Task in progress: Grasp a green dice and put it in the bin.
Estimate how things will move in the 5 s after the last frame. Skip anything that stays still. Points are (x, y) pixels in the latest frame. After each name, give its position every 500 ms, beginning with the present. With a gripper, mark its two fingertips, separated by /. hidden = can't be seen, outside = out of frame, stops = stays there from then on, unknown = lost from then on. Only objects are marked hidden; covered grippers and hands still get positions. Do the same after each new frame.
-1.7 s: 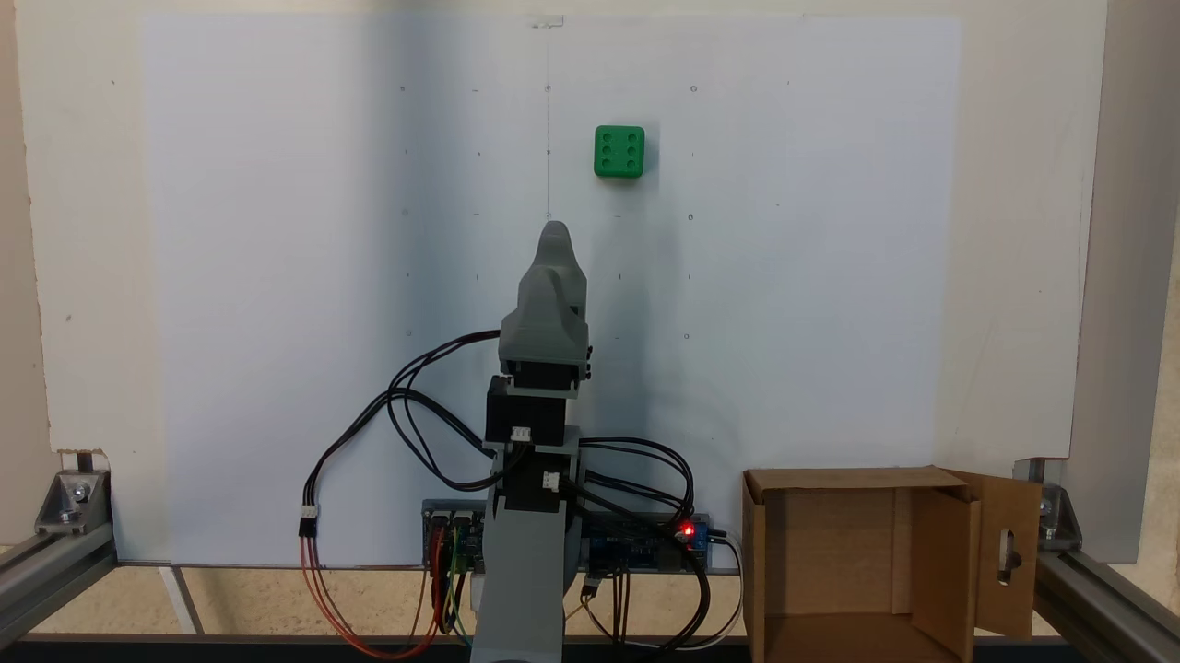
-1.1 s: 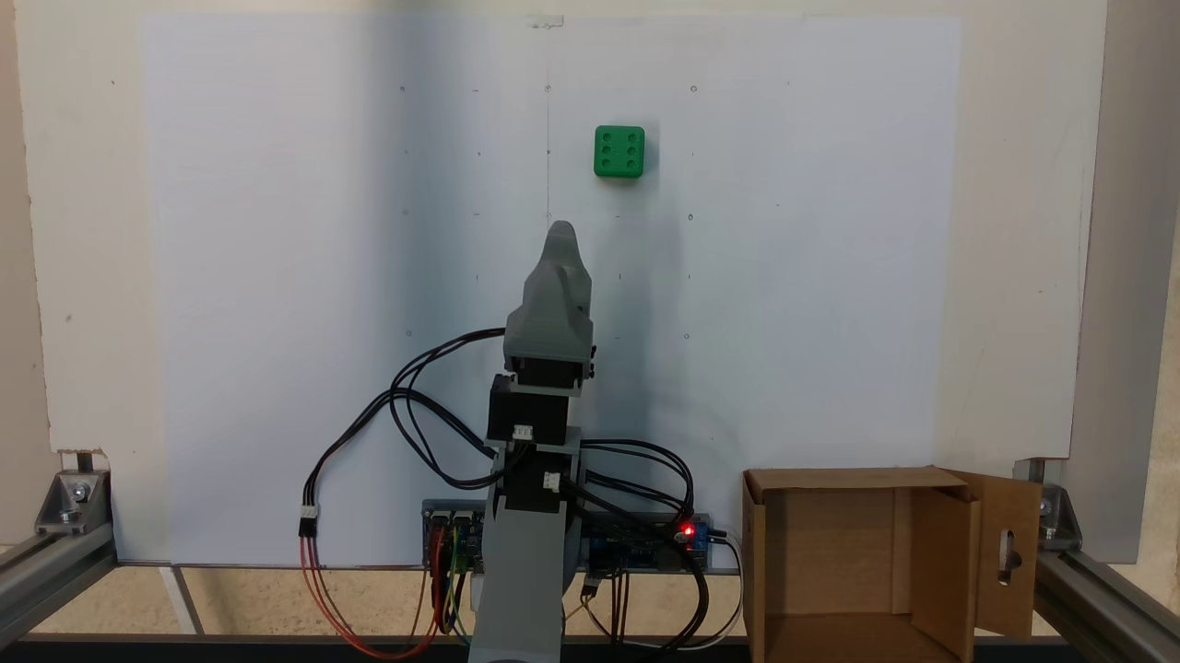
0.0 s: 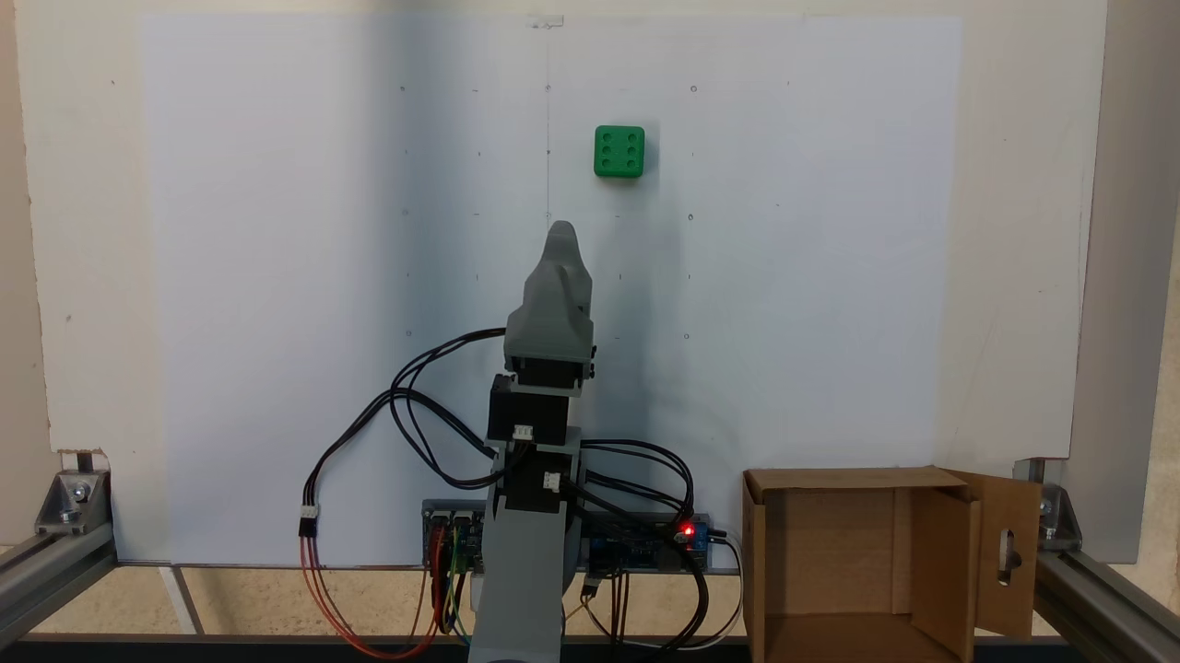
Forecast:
gripper: (530, 351)/(545, 289) (530, 351)/(545, 289) (535, 303)/(549, 258) (562, 191)/(569, 202) (578, 147)/(578, 193) (604, 75)/(595, 156) (621, 25)/(612, 117) (625, 10)/(623, 102) (635, 8)/(632, 97) (634, 8)/(631, 97) (629, 22)/(626, 108)

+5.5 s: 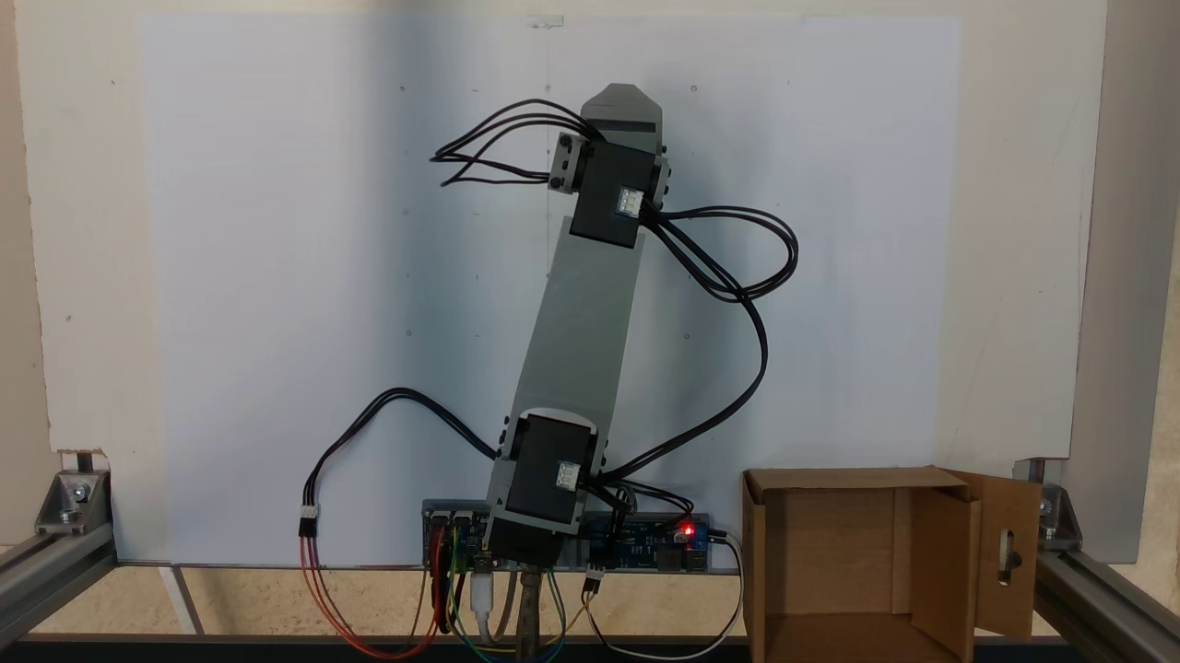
green dice: hidden hidden hidden hidden hidden hidden hidden (824, 422) (854, 534) (860, 560) (877, 541)
gripper: (629, 10)/(627, 94) (629, 12)/(627, 93) (628, 17)/(626, 94) (637, 18)/(634, 95) (631, 39)/(629, 98) (637, 56)/(635, 95) (633, 81)/(630, 122) (912, 298)/(876, 317) (1038, 607)/(991, 604) (981, 589)/(940, 591) (997, 609)/(943, 608)

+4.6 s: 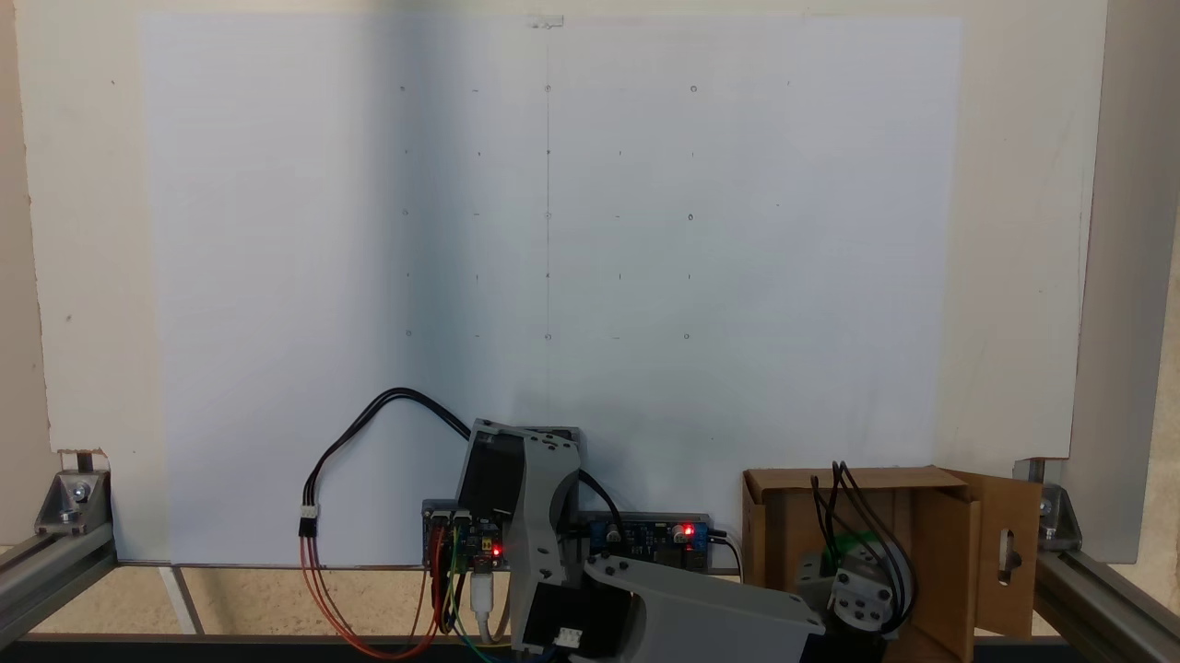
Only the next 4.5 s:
green dice: (859, 560) (881, 536) (878, 534) stops
gripper: (989, 595)/(948, 597) (998, 608)/(943, 608) (1130, 378)/(1027, 386) (661, 59)/(652, 114) (481, 143)/(504, 164) (473, 204)/(496, 170) (504, 293)/(524, 227) (510, 330)/(528, 263) (515, 342)/(532, 284) (515, 342)/(532, 284)

